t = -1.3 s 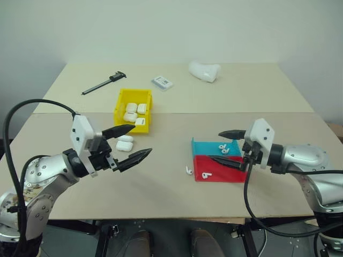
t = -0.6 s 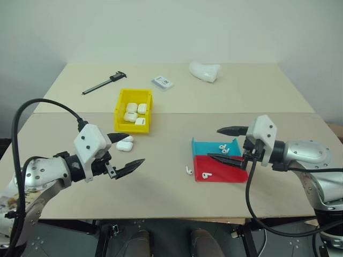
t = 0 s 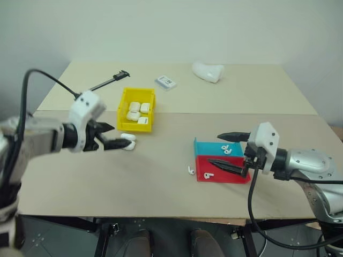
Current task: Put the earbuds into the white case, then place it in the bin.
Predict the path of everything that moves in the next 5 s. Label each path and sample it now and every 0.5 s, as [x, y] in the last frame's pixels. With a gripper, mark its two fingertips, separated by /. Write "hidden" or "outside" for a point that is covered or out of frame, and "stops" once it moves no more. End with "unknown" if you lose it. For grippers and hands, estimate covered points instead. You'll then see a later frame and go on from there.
white earbud charging case: [125, 143] [125, 143] [125, 143] [125, 143] [125, 142] [124, 130] [137, 116] [160, 122] [164, 129] [164, 132] [164, 132]
left gripper: [115, 128]/[132, 142] [116, 132]/[133, 143] [118, 136]/[134, 143] [119, 140]/[135, 144] [118, 141]/[133, 144] [119, 130]/[133, 134] [139, 112]/[149, 126] [169, 114]/[171, 140] [174, 120]/[174, 148] [173, 122]/[175, 150] [173, 123]/[175, 151]
right gripper: [217, 137]/[207, 160] [211, 140]/[199, 161] [206, 143]/[191, 163] [201, 146]/[185, 165] [200, 148]/[184, 167] [203, 147]/[187, 166] [210, 136]/[196, 159] [217, 126]/[209, 150] [211, 147]/[211, 167] [206, 162]/[208, 177] [205, 165]/[206, 177]

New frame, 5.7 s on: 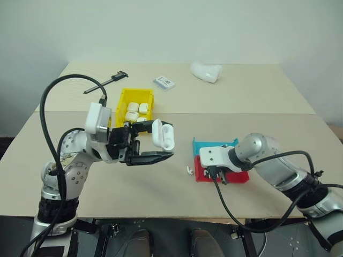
white earbud charging case: [163, 135] [174, 133] [191, 129] [190, 130] [190, 131] [183, 126] [176, 130] [174, 130] [172, 131] stops
white earbud: [207, 173] [219, 113] [198, 105] [198, 114] [195, 121] [188, 120] [181, 124] [177, 124] [176, 125] stops
left gripper: [173, 125]/[174, 154] [185, 124]/[184, 154] [199, 120]/[199, 148] [198, 121]/[198, 149] [197, 122]/[198, 150] [192, 117]/[192, 145] [185, 121]/[187, 148] [182, 121]/[185, 148] [180, 121]/[183, 150] stops
right gripper: [205, 170]/[206, 175] [217, 112]/[214, 116] [195, 102]/[191, 109] [197, 110]/[191, 118] [195, 115]/[190, 125] [212, 104]/[203, 125] [216, 125]/[220, 141] [221, 138]/[227, 149] [220, 141]/[224, 150] [218, 143]/[220, 147] [218, 146]/[219, 149]

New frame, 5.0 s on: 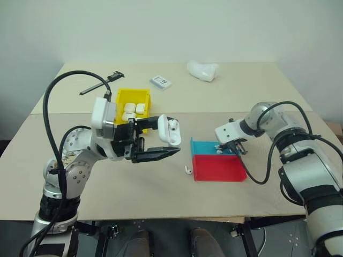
right gripper: [218, 146]/[219, 149] [219, 142]/[224, 149] [218, 141]/[222, 149] [217, 140]/[220, 148] [217, 139]/[219, 145] [214, 140]/[219, 145] [211, 137]/[220, 149] [210, 136]/[219, 148] [210, 137]/[219, 148] [211, 141]/[217, 148] [212, 144]/[216, 148]

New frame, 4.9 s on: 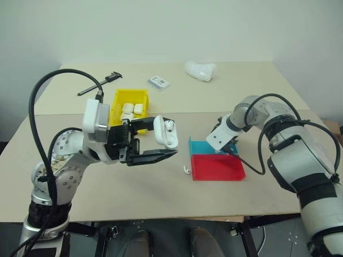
white earbud charging case: [166, 132] [166, 131] [169, 129] [179, 125] [187, 121] [188, 120] [189, 128] [198, 133] [183, 128] [156, 117] [139, 110]
white earbud: [169, 126] [169, 125] [173, 123] [182, 119] [190, 116] [191, 115] [192, 123] hidden hidden hidden hidden
white earbud: hidden hidden [213, 129] [214, 104] [198, 115] [192, 124] [194, 131] hidden hidden hidden hidden
left gripper: [175, 122]/[177, 152] [174, 121]/[178, 150] [177, 119]/[180, 148] [187, 116]/[188, 142] [195, 114]/[196, 137] [195, 114]/[197, 136] [195, 121]/[198, 143] [201, 126]/[206, 146] [180, 120]/[190, 134] [147, 105]/[163, 110] [124, 92]/[149, 90]
right gripper: [213, 144]/[216, 148] [211, 142]/[214, 146] [212, 126]/[213, 132] [214, 99]/[211, 106] [200, 110]/[195, 118] [195, 118]/[189, 138] [202, 116]/[198, 131] [186, 128]/[184, 134] [188, 130]/[187, 132] [191, 127]/[190, 129] [193, 127]/[192, 130]

